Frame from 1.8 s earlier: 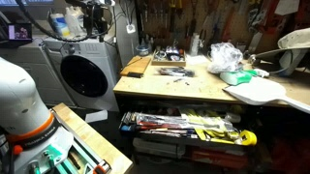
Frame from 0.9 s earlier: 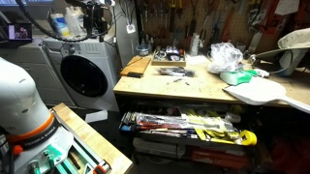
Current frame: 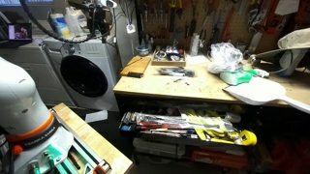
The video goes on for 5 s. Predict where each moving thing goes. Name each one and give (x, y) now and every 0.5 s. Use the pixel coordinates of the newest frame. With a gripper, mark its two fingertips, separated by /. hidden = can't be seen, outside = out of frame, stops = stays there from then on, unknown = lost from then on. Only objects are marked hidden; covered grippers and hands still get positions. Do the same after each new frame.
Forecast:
gripper: (105, 43)/(94, 39) (119, 44)/(111, 41) (130, 45)/(122, 43) (132, 47)/(123, 45) (135, 49)/(127, 46) (141, 54)/(134, 51) (144, 57)/(137, 54) (145, 58)/(139, 55) (144, 58)/(140, 57) (142, 58)/(141, 57) (145, 53)/(144, 53)

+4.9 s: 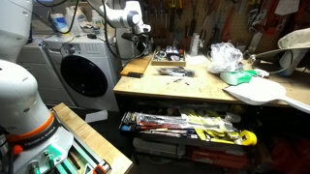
small dark item: (143, 49) (148, 45) (155, 43) (163, 44) (166, 45) (170, 47) (173, 52) (173, 55) stops
gripper: (143, 56)/(143, 55) (150, 48)/(150, 48) (161, 48)/(161, 47) (169, 49)/(169, 48) (173, 47)/(173, 47) (179, 49)/(179, 48) (185, 54)/(185, 53) (184, 57)/(184, 57) (184, 57)/(184, 56) (183, 51)/(182, 46) (181, 46)/(177, 40)

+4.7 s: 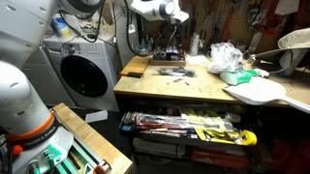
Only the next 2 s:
gripper: (182, 48)/(181, 42) (182, 48)/(176, 43) (176, 46)/(168, 41) (168, 35)/(158, 33) (162, 39)/(153, 36)

